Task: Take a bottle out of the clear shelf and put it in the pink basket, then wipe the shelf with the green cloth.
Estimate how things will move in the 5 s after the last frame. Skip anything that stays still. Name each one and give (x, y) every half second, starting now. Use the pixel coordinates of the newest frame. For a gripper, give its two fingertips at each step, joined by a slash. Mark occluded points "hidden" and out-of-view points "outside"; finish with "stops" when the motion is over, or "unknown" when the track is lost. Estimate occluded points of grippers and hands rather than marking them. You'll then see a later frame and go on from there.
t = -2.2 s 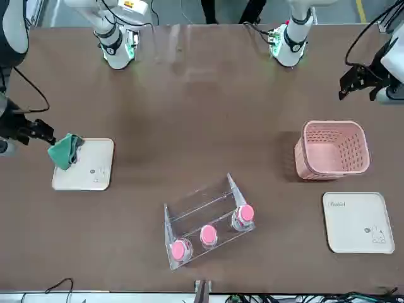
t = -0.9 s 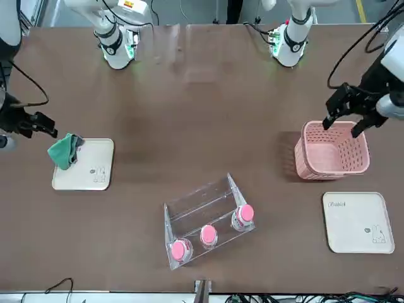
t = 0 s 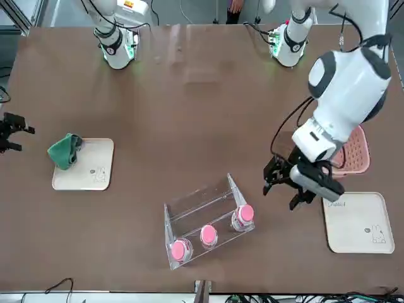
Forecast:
white bottle with pink cap: (242, 217) (242, 217) (242, 217) (242, 217) (242, 217) (242, 217) (242, 218) (242, 218) (264, 193) (309, 155) (345, 134)
green cloth: (65, 151) (65, 151) (65, 151) (65, 151) (65, 151) (65, 151) (65, 151) (65, 150) (62, 152) (75, 151) (95, 151)
left gripper: (34, 132)/(21, 149) (45, 145)/(36, 158) (52, 148)/(45, 158) (54, 148)/(48, 158) (57, 148)/(51, 156) (59, 147)/(55, 154) (59, 149)/(56, 153) (59, 150)/(58, 153) (60, 151)/(59, 153) (74, 149)/(73, 151) (93, 145)/(93, 147)
right gripper: (264, 194)/(292, 210) (255, 198)/(282, 214) (241, 201)/(267, 217) (241, 206)/(264, 221) (239, 210)/(259, 224) (237, 212)/(255, 226) (239, 214)/(255, 225) (241, 215)/(254, 225) (262, 192)/(277, 201) (307, 159)/(323, 165) (346, 136)/(362, 141)

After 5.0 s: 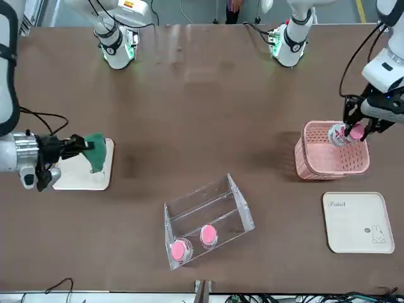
white bottle with pink cap: (345, 134) (349, 136) (351, 139) (346, 145) (339, 148) (334, 149) (334, 151) (334, 153) (333, 153) (331, 152) (329, 151)
green cloth: (95, 151) (85, 161) (86, 169) (131, 170) (162, 165) (182, 172) (195, 183) (198, 190) (200, 194) (201, 197) (203, 199)
left gripper: (93, 145)/(93, 147) (86, 152)/(84, 154) (88, 163)/(86, 164) (131, 167)/(129, 169) (163, 161)/(161, 163) (185, 167)/(183, 168) (199, 178)/(197, 178) (203, 184)/(202, 184) (205, 188)/(203, 189) (207, 191)/(205, 192) (208, 194)/(206, 194)
right gripper: (346, 136)/(362, 141) (352, 134)/(365, 141) (355, 133)/(367, 142) (350, 138)/(360, 148) (343, 141)/(351, 151) (338, 142)/(345, 153) (337, 144)/(344, 155) (338, 146)/(346, 158) (339, 147)/(347, 159) (341, 146)/(351, 160) (345, 146)/(357, 162)

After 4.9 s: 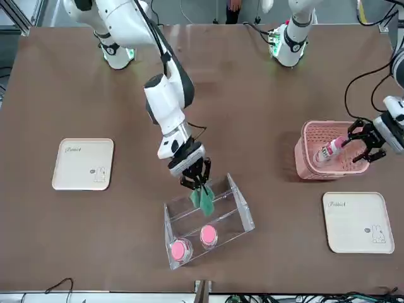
green cloth: (203, 199) (203, 201) (201, 202) (201, 206) (201, 209) (201, 211) (199, 215) (196, 217) (196, 217) (196, 217) (201, 214)
left gripper: (208, 193)/(206, 194) (209, 195)/(207, 196) (208, 197)/(207, 197) (207, 201)/(206, 202) (207, 206)/(205, 206) (205, 211)/(203, 212) (202, 215)/(200, 216) (200, 218)/(198, 219) (199, 220)/(197, 221) (200, 220)/(198, 221) (211, 216)/(209, 217)
right gripper: (342, 145)/(353, 162) (355, 147)/(369, 162) (352, 156)/(377, 167) (356, 147)/(385, 152) (350, 132)/(379, 133) (339, 127)/(369, 129) (344, 128)/(373, 129) (352, 131)/(383, 130) (357, 128)/(388, 127) (360, 127)/(391, 126) (369, 127)/(400, 125)

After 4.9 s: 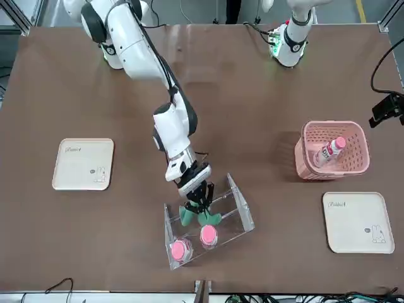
green cloth: (199, 215) (208, 211) (212, 209) (199, 215) (196, 218) (196, 218) (196, 216) (194, 214) (193, 211) (198, 208) (210, 197)
left gripper: (209, 217)/(207, 218) (217, 212)/(215, 213) (218, 211)/(216, 212) (198, 228)/(196, 229) (196, 229)/(194, 230) (199, 223)/(197, 225) (200, 217)/(198, 219) (192, 216)/(191, 217) (190, 212)/(188, 214) (202, 202)/(200, 203) (212, 195)/(210, 196)
right gripper: (371, 127)/(403, 124) (360, 127)/(391, 126) (354, 126)/(385, 127) (352, 126)/(383, 127) (352, 126)/(382, 127) (352, 126)/(382, 127) (351, 126)/(382, 127) (350, 126)/(380, 127) stops

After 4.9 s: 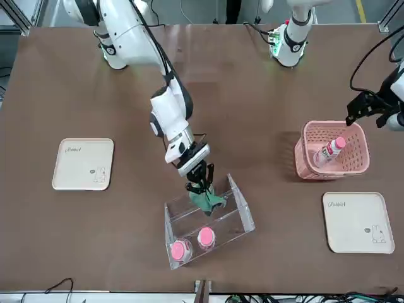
green cloth: (206, 199) (223, 192) (209, 202) (195, 209) (186, 212) (194, 196) (190, 188) (184, 182) (187, 187) (190, 194) (192, 199)
left gripper: (210, 196)/(208, 197) (223, 193)/(221, 194) (203, 209)/(201, 210) (188, 217)/(186, 218) (178, 219)/(177, 220) (190, 200)/(188, 201) (188, 190)/(186, 191) (183, 183)/(181, 184) (186, 187)/(184, 189) (191, 195)/(189, 197) (195, 201)/(193, 202)
right gripper: (348, 125)/(378, 127) (348, 125)/(378, 127) (348, 125)/(378, 127) (347, 125)/(378, 127) (347, 125)/(378, 127) (347, 125)/(378, 127) (346, 124)/(377, 127) (345, 124)/(376, 127) (341, 122)/(372, 125) stops

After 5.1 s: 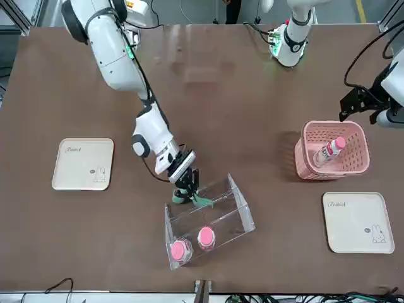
green cloth: (193, 199) (209, 189) (219, 189) (204, 203) (193, 206) (201, 204) (211, 201) (218, 199) (210, 202) (187, 215) (186, 215)
left gripper: (196, 201)/(194, 203) (215, 190)/(213, 191) (222, 190)/(220, 191) (201, 209)/(199, 210) (189, 218)/(187, 219) (201, 209)/(199, 210) (211, 204)/(209, 205) (217, 201)/(215, 202) (204, 214)/(202, 215) (181, 231)/(179, 232) (179, 230)/(177, 231)

